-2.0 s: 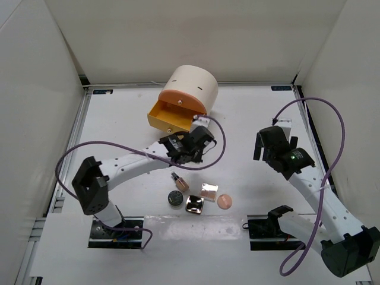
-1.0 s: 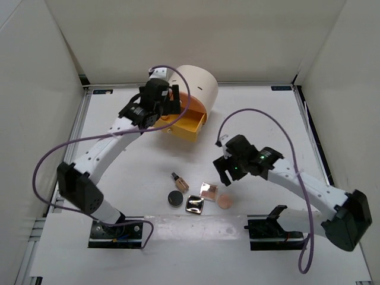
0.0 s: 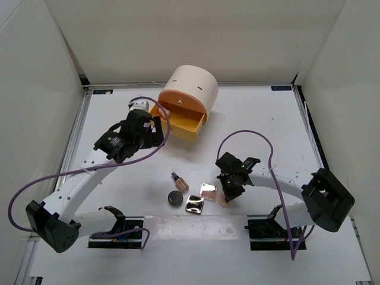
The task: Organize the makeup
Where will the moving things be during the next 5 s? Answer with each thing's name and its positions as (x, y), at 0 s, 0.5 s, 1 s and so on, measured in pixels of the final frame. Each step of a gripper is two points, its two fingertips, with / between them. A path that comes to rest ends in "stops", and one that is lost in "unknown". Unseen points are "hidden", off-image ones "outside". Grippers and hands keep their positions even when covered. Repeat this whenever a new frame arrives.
yellow drawer: (176, 120) (176, 120) (176, 120) (176, 120) (180, 117) (187, 111) stops
grey-green drawer: hidden hidden hidden hidden hidden (187, 122) (185, 122) (185, 122) (185, 122) (183, 125) (181, 127)
round pink powder puff: (224, 200) (206, 133) (190, 119) (192, 124) (194, 123) hidden hidden hidden hidden hidden hidden
robot's left gripper: (140, 140)/(161, 138) (138, 144)/(158, 142) (145, 143)/(164, 141) (155, 139)/(169, 138) (157, 131)/(169, 129) (162, 114)/(178, 112) (165, 137)/(181, 139) (177, 123)/(189, 125) (181, 121)/(185, 122) (172, 139)/(177, 140) (159, 144)/(177, 145)
robot's right gripper: (227, 199)/(227, 199) (209, 132)/(209, 132) (188, 121)/(201, 112) (206, 76)/(223, 67) (199, 78)/(210, 69) (200, 78)/(208, 70) (198, 77)/(211, 67) (198, 76)/(211, 66) (198, 77)/(212, 67) (202, 78)/(215, 69) (206, 78)/(221, 69)

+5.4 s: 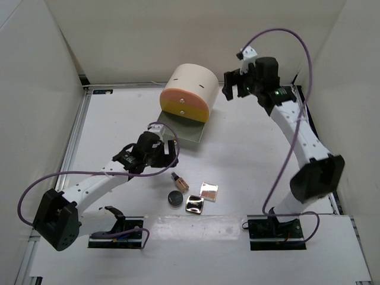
small foundation bottle: (180, 182) (180, 182) (178, 174) hidden hidden (182, 129) (178, 129) (182, 129) hidden hidden (175, 128)
clear pink eyeshadow palette: (208, 192) (208, 192) (208, 192) (208, 192) (208, 192) (208, 192) hidden (203, 164) (181, 133) (183, 132) (184, 132)
robot's left gripper: (160, 160)/(177, 161) (168, 184)/(185, 184) (175, 179)/(183, 179) (170, 126)/(178, 124) (172, 129)/(180, 126) (168, 125)/(185, 119) (154, 147)/(173, 143) (160, 183)/(178, 184) (166, 192)/(183, 195) (172, 192)/(181, 194) (167, 187)/(184, 190)
robot's right gripper: (223, 90)/(241, 83) (231, 129)/(251, 127) (238, 140)/(258, 138) (226, 160)/(241, 150) (215, 184)/(225, 169) (210, 201)/(216, 183) (204, 196)/(208, 183) (198, 161)/(205, 148) (181, 129)/(191, 119) (180, 132)/(194, 119) (196, 121)/(215, 108)

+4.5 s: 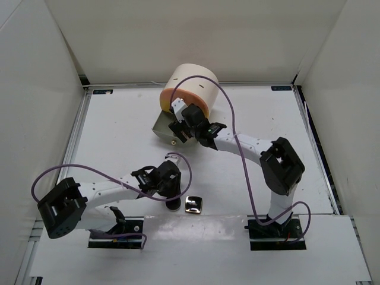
round black-lidded jar: (173, 203) (172, 203) (170, 202) hidden hidden (182, 126) (182, 126) (182, 126) hidden hidden hidden
robot's left gripper: (173, 192)/(180, 193) (167, 187)/(184, 191) (166, 197)/(180, 200) (169, 181)/(183, 184) (166, 128)/(180, 126) (167, 121)/(185, 119) (140, 130)/(161, 124) (130, 151)/(150, 144) (127, 151)/(147, 145) (127, 158)/(146, 151) (131, 156)/(150, 150)
robot's right gripper: (181, 131)/(194, 119) (198, 122)/(218, 110) (209, 136)/(229, 125) (216, 135)/(236, 125) (222, 145)/(242, 136) (210, 175)/(223, 158) (201, 211)/(200, 190) (195, 216)/(193, 196) (191, 189)/(194, 173) (177, 128)/(186, 116) (180, 134)/(192, 119)

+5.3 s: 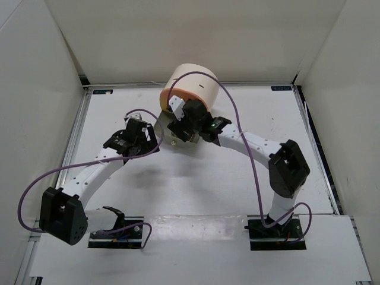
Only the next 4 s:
grey-green drawer: (179, 129) (179, 129) (180, 129) (181, 129) (182, 127) (183, 122) (185, 119) stops
shiny black square compact: (185, 132) (186, 133) (187, 133) (187, 132) (188, 129) (188, 124) hidden hidden hidden
robot's left gripper: (136, 153)/(155, 148) (151, 158)/(165, 155) (159, 149)/(172, 146) (161, 144)/(174, 142) (161, 145)/(174, 142) (163, 128)/(176, 124) (162, 124)/(177, 118) (132, 125)/(150, 117) (118, 142)/(137, 132)
robot's right gripper: (180, 131)/(192, 115) (204, 90)/(219, 80) (207, 85)/(216, 78) (209, 81)/(216, 73) (208, 81)/(212, 73) (209, 84)/(211, 76) (212, 84)/(214, 76) (244, 65)/(254, 60) (264, 114)/(282, 120)

